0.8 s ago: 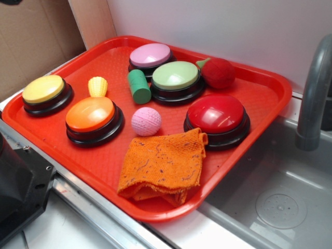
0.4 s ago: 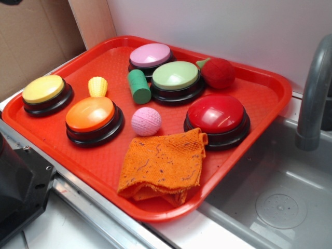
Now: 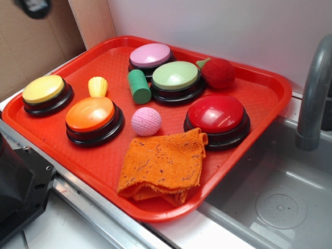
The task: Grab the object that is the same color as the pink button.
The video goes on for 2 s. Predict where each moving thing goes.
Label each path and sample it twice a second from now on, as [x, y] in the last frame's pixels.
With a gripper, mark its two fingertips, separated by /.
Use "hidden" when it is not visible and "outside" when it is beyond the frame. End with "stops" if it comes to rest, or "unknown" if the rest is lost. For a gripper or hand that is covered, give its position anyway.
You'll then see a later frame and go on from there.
pink golf ball: [146, 121] [146, 121] [146, 121] [147, 122] [144, 115]
robot's right gripper: outside/[50, 14] [110, 39]/[118, 64] [144, 86]/[146, 114] [147, 109]/[151, 137] [151, 116]/[154, 137]

